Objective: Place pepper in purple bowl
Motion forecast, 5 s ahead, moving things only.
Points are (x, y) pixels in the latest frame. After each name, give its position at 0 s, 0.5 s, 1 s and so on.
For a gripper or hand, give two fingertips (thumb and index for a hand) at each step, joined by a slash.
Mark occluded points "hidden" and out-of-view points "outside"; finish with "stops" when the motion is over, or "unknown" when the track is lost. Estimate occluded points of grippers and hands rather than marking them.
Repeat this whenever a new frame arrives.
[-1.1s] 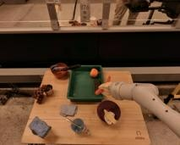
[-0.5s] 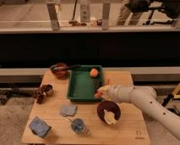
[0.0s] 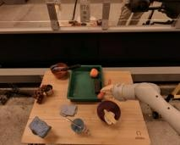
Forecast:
red-orange pepper: (105, 90) (108, 92) (110, 95) (111, 99) (112, 102) (113, 102) (111, 104) (106, 107) stops
robot's right gripper: (103, 92)/(103, 90) (107, 93)/(107, 92) (110, 96)/(109, 95) (111, 101)/(110, 100) (112, 104)/(111, 103) (116, 107)/(109, 100) (119, 110)/(107, 98) (120, 109)/(107, 97) stops

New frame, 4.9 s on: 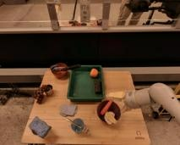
small green item: hidden hidden hidden hidden (72, 18) (68, 22) (67, 23) stops
human hand: outside outside (91, 15)/(85, 15) (85, 22)/(80, 23) (75, 17)/(69, 17) (70, 21)/(65, 21) (67, 21)/(61, 21) (68, 22)/(62, 21) outside outside outside

